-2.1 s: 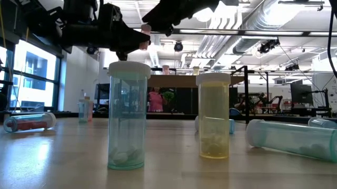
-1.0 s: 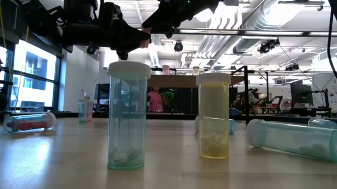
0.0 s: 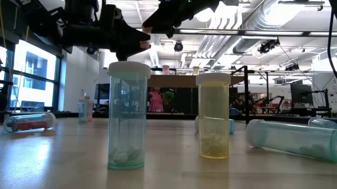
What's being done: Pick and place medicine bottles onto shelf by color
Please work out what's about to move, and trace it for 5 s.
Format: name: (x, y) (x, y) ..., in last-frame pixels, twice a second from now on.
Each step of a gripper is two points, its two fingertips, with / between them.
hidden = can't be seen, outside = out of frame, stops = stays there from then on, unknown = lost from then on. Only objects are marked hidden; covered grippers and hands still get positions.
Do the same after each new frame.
pink pill bottle: (146, 36) (156, 27) (167, 23) (167, 36) (167, 50) (167, 63) (173, 53) (175, 48) (165, 62) (166, 68) (166, 70)
robot's left gripper: (151, 46)/(150, 39) (150, 52)/(149, 45) (149, 55)/(149, 49) (149, 56)/(149, 49) (149, 58)/(148, 52) (148, 61)/(147, 55) (147, 63)/(147, 57) stops
robot's right gripper: (144, 25)/(144, 30) (154, 20)/(155, 24) (166, 15)/(167, 19) (161, 45)/(164, 48) (160, 54)/(162, 57) (164, 57)/(166, 60) (174, 46)/(175, 49) (172, 43)/(174, 45) (162, 57)/(165, 59) (162, 64)/(165, 65) (162, 64)/(165, 65)

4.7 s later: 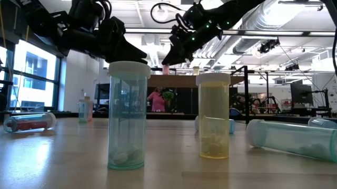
robot's left gripper: (147, 63)/(146, 57) (147, 63)/(146, 57) (147, 64)/(146, 57) (147, 64)/(146, 57) (147, 64)/(146, 57) (147, 64)/(146, 57) (148, 55)/(145, 45) (155, 30)/(149, 17) (141, 12)/outside (135, 28)/(114, 3) (130, 25)/outside
robot's right gripper: (162, 64)/(165, 65) (162, 64)/(165, 65) (162, 63)/(165, 65) (162, 63)/(165, 65) (161, 62)/(164, 64) (164, 45)/(167, 47) (168, 15)/(169, 20) (187, 7)/(187, 12) (184, 4)/(185, 9) (184, 3)/(185, 9) outside/(186, 7)

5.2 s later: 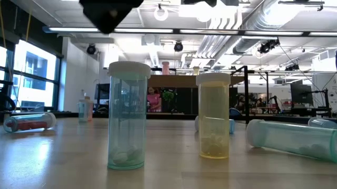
green pill bottle: (128, 115) (128, 115) (128, 115) (128, 115) (128, 115) (127, 115) (126, 115) (125, 115) (128, 80) (133, 36) (138, 19)
robot's left gripper: (139, 2)/outside (141, 54)/(115, 27) (148, 60)/(123, 34) (152, 84)/(128, 68) (155, 108)/(128, 99) (153, 91)/(130, 80) (147, 84)/(123, 69) (144, 84)/(125, 72) (143, 73)/(127, 61) (145, 4)/outside (144, 9)/(140, 6)

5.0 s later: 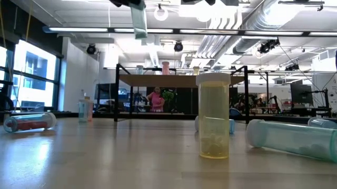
green pill bottle: (138, 19) (140, 35) (140, 37) (140, 57) (139, 67) (139, 70) stops
robot's left gripper: (144, 9)/(140, 6) (145, 30)/(145, 30) (141, 31)/(143, 31) (141, 52)/(142, 51) (139, 62)/(141, 62) (140, 65)/(143, 64) (140, 66)/(142, 65) (138, 67)/(141, 66) (138, 63)/(141, 62) (136, 40)/(139, 38) (132, 37)/(134, 34)
robot's right gripper: outside/(184, 1) outside/(184, 4) outside/(184, 1) outside/(184, 1) outside/(184, 1) outside/(184, 1) outside/(184, 1) outside/(184, 1) outside/(184, 1) (190, 1)/(190, 7) (197, 36)/(197, 41)

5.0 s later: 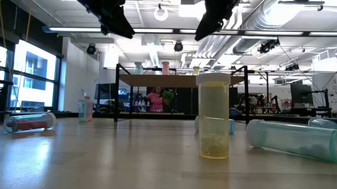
yellow pill bottle: (214, 115) (214, 115) (214, 115) (214, 115) (214, 115) (214, 115) (214, 115) (214, 115) (204, 93) (192, 64) (181, 35)
robot's left gripper: (132, 37)/(134, 34) (136, 41)/(136, 37) (138, 33)/(137, 27) stops
robot's right gripper: (197, 36)/(197, 41) (211, 50)/(208, 57) (224, 32)/(218, 46) (240, 23)/(232, 42) (240, 13)/(219, 36) (222, 25)/(199, 48) (220, 59)/(194, 76) (220, 74)/(193, 89) (221, 79)/(199, 91) (212, 81)/(198, 89) (181, 13)/(177, 21)

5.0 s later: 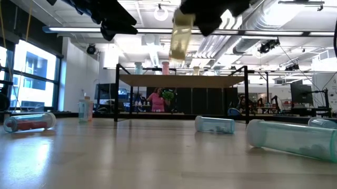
yellow pill bottle: (181, 35) (188, 32) (196, 28) (204, 25) (202, 40) (200, 54) (198, 69) stops
robot's right gripper: (181, 13)/(177, 21) outside (194, 1)/(197, 3) (201, 19)/(204, 21) (192, 49)/(194, 51) (194, 61)/(197, 62) (194, 63)/(197, 65) (192, 66)/(195, 68) (194, 66)/(197, 68) stops

